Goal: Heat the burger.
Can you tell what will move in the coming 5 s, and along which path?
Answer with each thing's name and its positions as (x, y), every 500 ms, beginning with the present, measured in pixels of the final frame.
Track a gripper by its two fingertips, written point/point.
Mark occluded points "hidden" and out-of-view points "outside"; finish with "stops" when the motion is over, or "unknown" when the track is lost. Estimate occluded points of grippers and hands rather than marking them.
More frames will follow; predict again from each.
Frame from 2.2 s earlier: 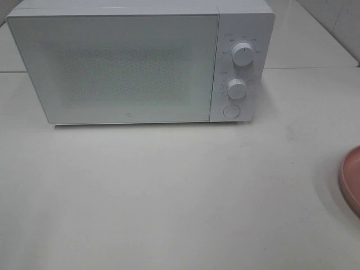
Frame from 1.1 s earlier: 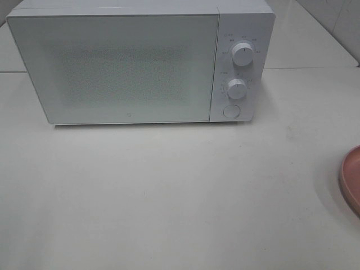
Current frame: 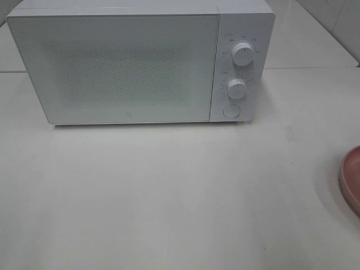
black robot gripper: outside outside (317, 91)/(321, 67) (272, 115)/(277, 96) (260, 118)/(265, 101) (247, 121)/(254, 107) (256, 122)/(259, 110) (265, 129)/(265, 121) (271, 137)/(271, 132) (258, 137)/(258, 132) (237, 128)/(237, 123)

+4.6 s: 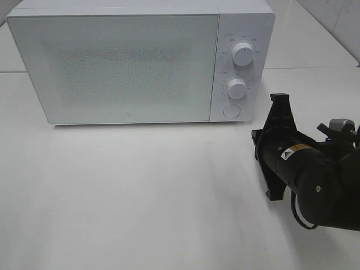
white microwave door: (120, 70) (120, 70) (120, 70) (120, 70) (120, 70) (120, 70) (120, 71) (113, 87) (80, 112) (47, 127) (39, 130)
black robot gripper: (255, 137)/(255, 132) (234, 126)/(234, 121) (233, 120)/(233, 115) (232, 115)/(232, 111) (231, 114)/(231, 110) (231, 113)/(231, 109) (230, 113)/(230, 109) (229, 113)/(229, 109) (229, 113)/(229, 109) (229, 112)/(229, 107) (229, 115)/(228, 111)

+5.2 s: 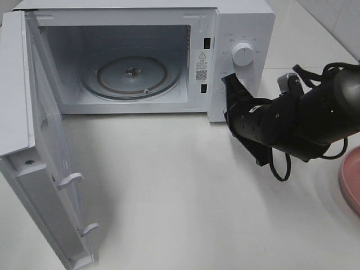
black robot gripper: (228, 117)/(228, 113) (223, 136)/(226, 133) (241, 157)/(246, 156) (300, 170)/(306, 169) (355, 174)/(359, 174) (343, 177)/(359, 170) (333, 185)/(359, 174) (327, 191)/(359, 178) (321, 196)/(359, 181) (333, 199)/(358, 187) (344, 201)/(356, 192)

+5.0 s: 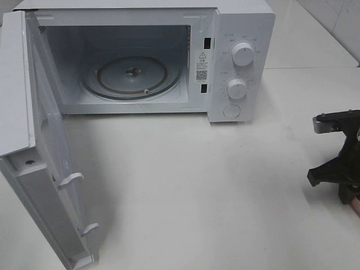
pink plate: (359, 184) (359, 184) (359, 182) hidden hidden hidden hidden (312, 172) (290, 170) (256, 163) (226, 151)
burger: hidden hidden hidden hidden hidden hidden hidden (315, 153) (288, 149) (248, 140) (217, 126)
black robot gripper: (344, 201)/(356, 192) (348, 202)/(357, 194) (355, 206)/(359, 198) (358, 208)/(359, 200) (359, 210)/(359, 202) (354, 214)/(355, 205) (340, 213)/(341, 204) (326, 213)/(327, 203) (302, 210)/(304, 200) (275, 203)/(277, 193) (252, 189)/(254, 180)

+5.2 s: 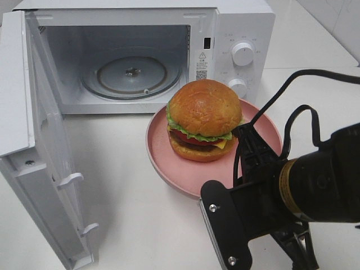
pink plate: (214, 146) (216, 147) (198, 140) (197, 141) (184, 134) (161, 120) (144, 108) (133, 96) (128, 89) (127, 80) (126, 74)
burger: (204, 121) (203, 123) (190, 113) (188, 115) (175, 110) (152, 97) (137, 87) (128, 76) (124, 70) (122, 61) (121, 56)
black robot gripper: (243, 183)/(245, 174) (249, 177)/(251, 169) (236, 168)/(239, 159) (236, 169)/(239, 160) (217, 160)/(220, 151) (187, 145)/(189, 137) (164, 131)/(166, 123) (147, 119)/(149, 111) (138, 111)/(139, 103) (132, 100)/(133, 93) (129, 94)/(130, 87)

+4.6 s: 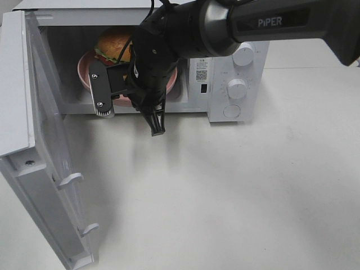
pink plate: (127, 77) (126, 74) (129, 64) (128, 65) (125, 67) (124, 70) stops
burger: (121, 58) (121, 55) (124, 48) (124, 48) (121, 52) (120, 54) stops
black robot gripper: (131, 97)/(132, 90) (129, 93)/(130, 86) (129, 84)/(130, 76) (128, 84)/(129, 77) (125, 90)/(125, 73) (129, 98)/(130, 66) (136, 107)/(137, 58) (151, 119)/(152, 43) (165, 119)/(180, 35) (197, 122)/(221, 49) (249, 133)/(283, 66)

